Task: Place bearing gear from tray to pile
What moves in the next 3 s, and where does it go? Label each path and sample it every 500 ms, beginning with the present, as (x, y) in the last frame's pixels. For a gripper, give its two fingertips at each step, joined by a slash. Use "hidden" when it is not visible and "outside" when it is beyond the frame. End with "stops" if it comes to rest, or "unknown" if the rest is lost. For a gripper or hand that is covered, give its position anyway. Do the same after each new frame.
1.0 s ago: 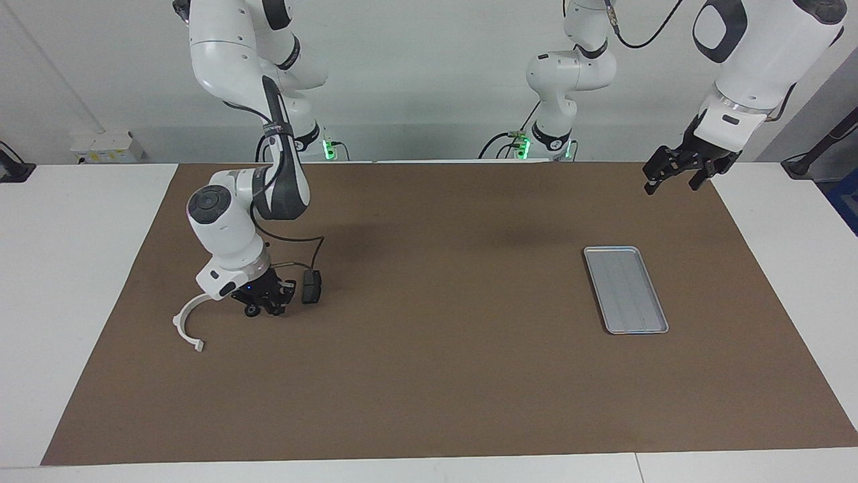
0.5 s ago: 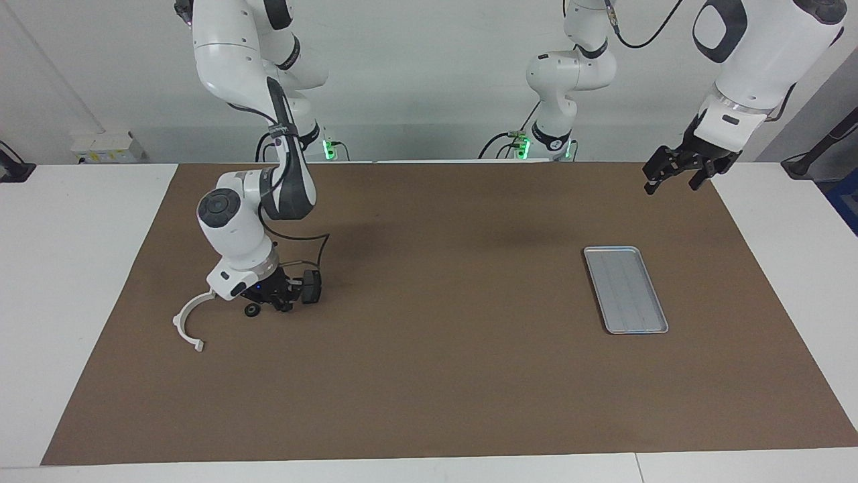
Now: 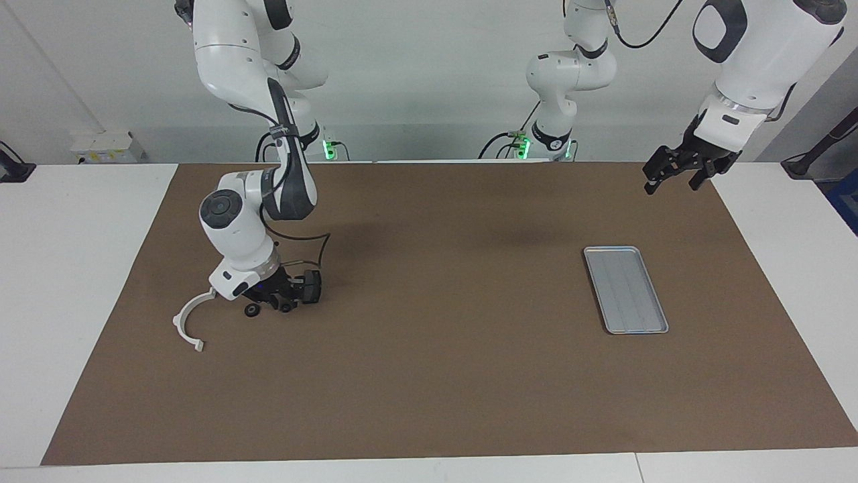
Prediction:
robot's right gripper: (276, 307)/(296, 305) (265, 291)/(286, 289) (232, 251)/(262, 248) (167, 183)/(220, 182) (157, 164)/(208, 165) (163, 161)/(212, 162) (164, 157)/(213, 157)

